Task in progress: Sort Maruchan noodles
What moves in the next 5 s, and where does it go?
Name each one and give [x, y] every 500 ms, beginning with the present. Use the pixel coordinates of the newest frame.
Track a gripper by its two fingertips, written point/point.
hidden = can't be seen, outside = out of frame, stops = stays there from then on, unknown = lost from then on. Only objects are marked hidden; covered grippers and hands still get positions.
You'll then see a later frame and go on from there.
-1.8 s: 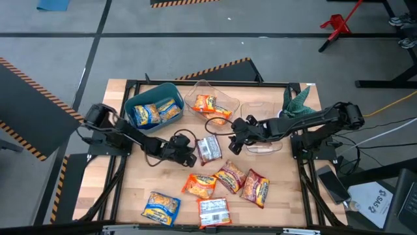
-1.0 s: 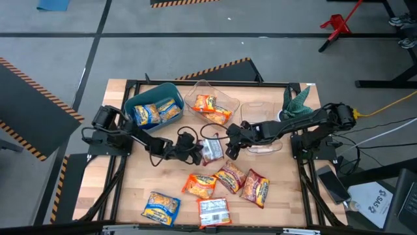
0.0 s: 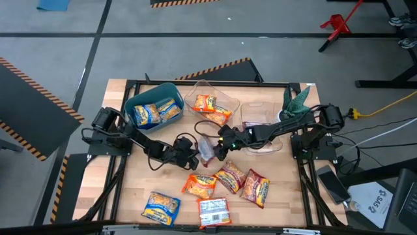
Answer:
maroon noodle packet with white label: [206, 151] [205, 148] [204, 148] [205, 148] [205, 149] [208, 146] [229, 131] [250, 116] [253, 117] stops
robot's left gripper: [197, 152]/[197, 152] [197, 152]/[197, 152] [197, 152]/[197, 152] [197, 152]/[197, 152] [199, 153]/[199, 153] [200, 150]/[200, 150] [199, 144]/[199, 144] [197, 142]/[197, 142] stops
robot's right gripper: [213, 147]/[218, 142] [207, 143]/[212, 138] [205, 143]/[209, 137] [204, 148]/[207, 142] [206, 148]/[207, 146] [209, 143]/[210, 141] [237, 116]/[238, 113] [258, 111]/[259, 109] [255, 118]/[255, 115] [257, 116]/[256, 113] [256, 117]/[255, 111]

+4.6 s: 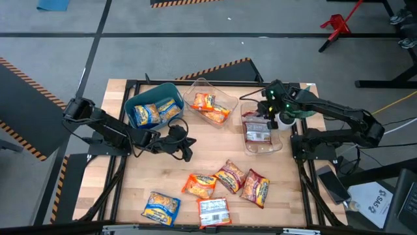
maroon and yellow noodle packet: [231, 176] [231, 176] [231, 176] [231, 176] [231, 176] [231, 176] [231, 176] [229, 172] [227, 169] stops
robot's left gripper: [197, 140]/[197, 140] [197, 140]/[197, 140] [197, 141]/[197, 141] [203, 148]/[203, 148] [208, 147]/[208, 147] [222, 175]/[222, 175] [222, 175]/[222, 175] [218, 171]/[218, 171] [217, 169]/[217, 169] stops
robot's right gripper: [257, 116]/[256, 114] [257, 116]/[256, 109] [253, 101]/[255, 91] [242, 141]/[241, 132] [258, 169]/[264, 164] [243, 179]/[250, 174] [239, 178]/[246, 174] [233, 168]/[241, 165] [229, 166]/[237, 162] [232, 178]/[229, 168] [230, 174]/[226, 164]

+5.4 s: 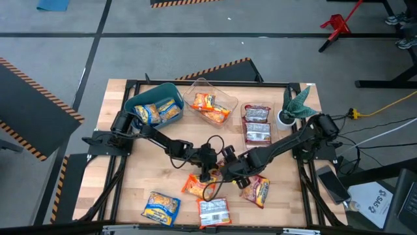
maroon and yellow noodle packet: [225, 168] [227, 167] [242, 131] [268, 123] [262, 131] [261, 135] [259, 134] [259, 133] [261, 132] [264, 133] [266, 133]
robot's left gripper: [217, 167]/[217, 167] [216, 166]/[216, 166] [215, 146]/[215, 146] [213, 138]/[213, 138] [211, 127]/[211, 127] [210, 119]/[210, 119] [209, 119]/[209, 119] [209, 119]/[209, 119] stops
robot's right gripper: [229, 172]/[226, 165] [228, 167]/[227, 164] [245, 136]/[245, 132] [271, 127]/[270, 124] [269, 134]/[267, 132] [267, 140]/[265, 138] [266, 139]/[264, 137] [267, 132]/[261, 123] [274, 124]/[272, 113] [273, 126]/[275, 112] [270, 143]/[271, 129]

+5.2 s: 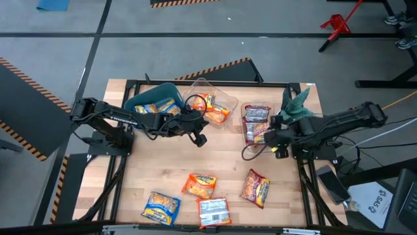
maroon and yellow noodle packet: [266, 133] [266, 133] [266, 132] [266, 131] [265, 131] [263, 131] [253, 130] stops
maroon and yellow noodle packet: [255, 188] [255, 188] [255, 188] [255, 188] [255, 188] [255, 188] [255, 188] [255, 188] [255, 188] [250, 185] [238, 175]
clear rectangular plastic container: [261, 128] [261, 128] [261, 128] [261, 128] [261, 128] [261, 128] [254, 127] stops
robot's left gripper: [209, 123]/[209, 123] [208, 123]/[208, 123] [208, 123]/[208, 123] [208, 123]/[208, 123] [208, 123]/[208, 123] [208, 123]/[208, 123] [208, 124]/[208, 124] [205, 150]/[205, 150] [211, 151]/[211, 151] [212, 154]/[212, 154] [211, 155]/[211, 155]
robot's right gripper: [269, 144]/[268, 130] [265, 145]/[263, 132] [262, 142]/[261, 129] [256, 138]/[256, 134] [270, 130]/[270, 129] [267, 135]/[267, 135] [254, 130]/[254, 130] [253, 162]/[253, 162] [270, 184]/[273, 183] [254, 191]/[262, 190] [230, 174]/[238, 172]

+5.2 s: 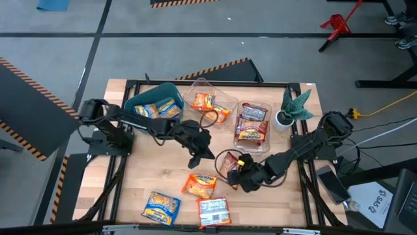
maroon and yellow noodle packet: [232, 170] [232, 170] [232, 170] [232, 170] [231, 170] [230, 170] [230, 170] [229, 170] [228, 170] [227, 169] [233, 161]
robot's left gripper: [214, 158]/[214, 158] [221, 167]/[221, 167] [224, 165]/[224, 166] [225, 164]/[225, 164] [225, 164]/[225, 164] [221, 165]/[221, 165] [220, 165]/[220, 165] [219, 165]/[219, 165] [218, 166]/[218, 166] [218, 167]/[218, 167] [219, 161]/[219, 161]
robot's right gripper: [229, 178]/[236, 176] [238, 172]/[246, 173] [235, 171]/[243, 173] [235, 172]/[242, 173] [235, 171]/[242, 173] [233, 171]/[240, 173] [232, 170]/[239, 171] [233, 176]/[240, 178] [225, 174]/[232, 176] [221, 167]/[225, 169] [225, 164]/[228, 165]

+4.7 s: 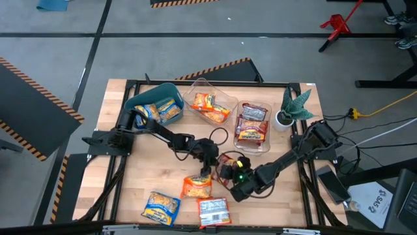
maroon and yellow noodle packet: [227, 169] [239, 152] [255, 127] [254, 133] [252, 138] stops
robot's left gripper: [218, 167]/[218, 167] [218, 153]/[218, 153] [218, 139]/[218, 139] [218, 136]/[218, 136] [217, 134]/[217, 134] [206, 141]/[206, 141] [180, 162]/[180, 162] [185, 182]/[185, 182] [196, 197]/[196, 197] [189, 192]/[189, 192] [190, 195]/[190, 195]
robot's right gripper: [221, 168]/[224, 169] [232, 151]/[235, 151] [252, 132]/[255, 129] [255, 145]/[255, 141] [254, 149]/[253, 145] [255, 150]/[253, 136] [226, 144]/[226, 130] [210, 159]/[210, 145] [207, 174]/[206, 161] [198, 177]/[199, 163] [198, 178]/[200, 165]

